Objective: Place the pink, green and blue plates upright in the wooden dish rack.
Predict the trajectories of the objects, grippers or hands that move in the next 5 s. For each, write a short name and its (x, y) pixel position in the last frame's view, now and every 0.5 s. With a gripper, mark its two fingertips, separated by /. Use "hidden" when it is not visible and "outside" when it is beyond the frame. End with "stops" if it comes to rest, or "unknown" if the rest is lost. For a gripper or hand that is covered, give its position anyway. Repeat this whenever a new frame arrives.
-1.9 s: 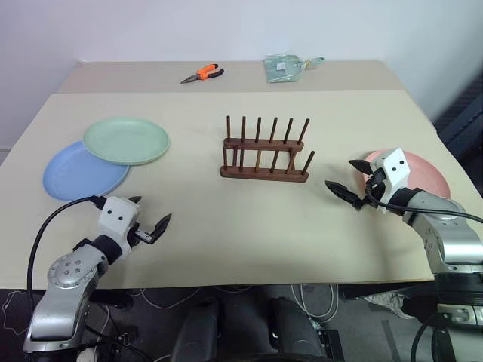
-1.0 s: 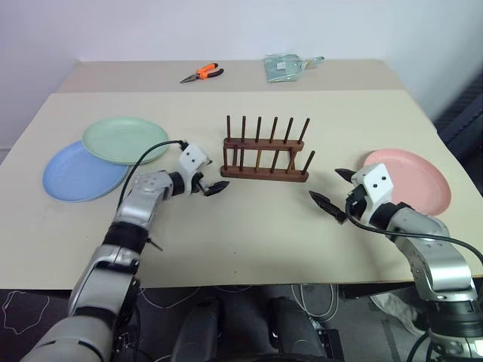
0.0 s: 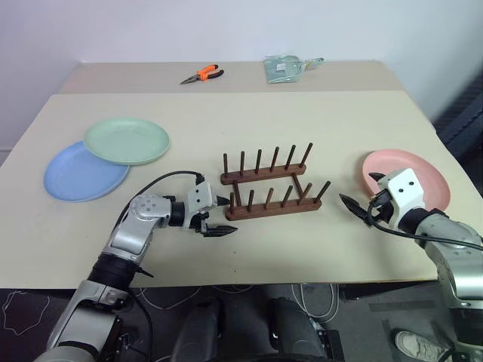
wooden dish rack: (273, 186) (277, 188) (270, 164) (266, 155) stops
pink plate: (407, 182) (411, 186) (408, 186) (405, 184) (382, 156) (346, 108) (314, 75) (310, 114) (308, 130) stops
left gripper: (231, 201)/(238, 228) (239, 229)/(242, 240) (234, 196)/(238, 200) (225, 184)/(230, 189) (231, 191)/(235, 196) (233, 189)/(238, 193) (235, 185)/(241, 189) (232, 180)/(237, 185) (211, 174)/(216, 179) (165, 161)/(169, 165) (118, 149)/(122, 152)
right gripper: (339, 194)/(368, 173) (310, 224)/(317, 217) (302, 194)/(306, 191) (331, 187)/(355, 167) (342, 160)/(361, 150) (327, 109)/(337, 102) (313, 69)/(316, 66) (307, 85)/(310, 81) (294, 100)/(305, 93) (257, 137)/(271, 109) (219, 173)/(236, 126)

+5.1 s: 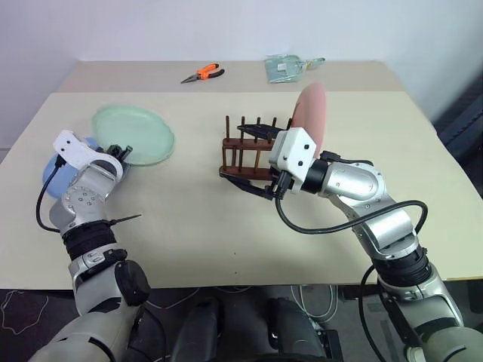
green plate: (133, 135) (169, 96) (210, 92) (239, 64) (266, 87) (270, 110) (267, 124) stops
blue plate: (86, 169) (87, 168) (86, 168) (85, 168) (83, 169) (83, 170) (83, 170) (83, 170) (83, 167) (145, 114) (187, 67)
left gripper: (115, 146)/(118, 149) (148, 105)/(153, 107) (196, 93)/(200, 94) (85, 82)/(121, 76) (146, 144)/(180, 151) (176, 164)/(206, 177) (173, 165)/(205, 177) (37, 169)/(94, 155) (62, 184)/(78, 181) (112, 133)/(116, 136) (107, 79)/(120, 74)
right gripper: (219, 173)/(237, 127) (224, 160)/(237, 125) (223, 136)/(225, 128) (234, 108)/(244, 105) (254, 109)/(262, 108) (259, 118)/(265, 117) (250, 107)/(276, 91) (208, 127)/(230, 79) (195, 152)/(211, 102) (196, 162)/(207, 114) (193, 154)/(198, 117)

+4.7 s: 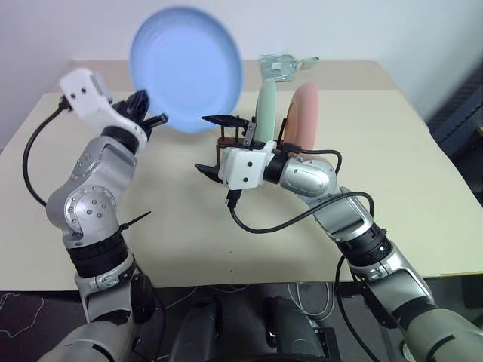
green plate: (265, 126) (264, 126) (263, 125) (263, 125) (261, 125) (270, 126) (279, 127) (283, 128) (282, 128) (275, 127) (272, 127)
blue plate: (186, 69) (187, 65) (189, 61) (200, 49) (214, 82) (221, 116) (225, 124) (229, 124) (232, 124) stops
left gripper: (140, 90)/(146, 92) (85, 71)/(102, 61) (30, 51)/(59, 30) (65, 123)/(91, 111) (146, 179)/(173, 185) (161, 183)/(187, 192) (178, 185)/(203, 196) (202, 188)/(224, 202) (211, 190)/(232, 206) (209, 192)/(230, 208) (202, 192)/(223, 207)
right gripper: (195, 164)/(202, 118) (193, 147)/(196, 117) (190, 129)/(191, 116) (188, 89)/(196, 85) (202, 84)/(212, 83) (204, 94)/(208, 93) (229, 114)/(231, 111) (279, 149)/(281, 145) (294, 166)/(297, 162) (289, 169)/(292, 165) (299, 181)/(301, 178)

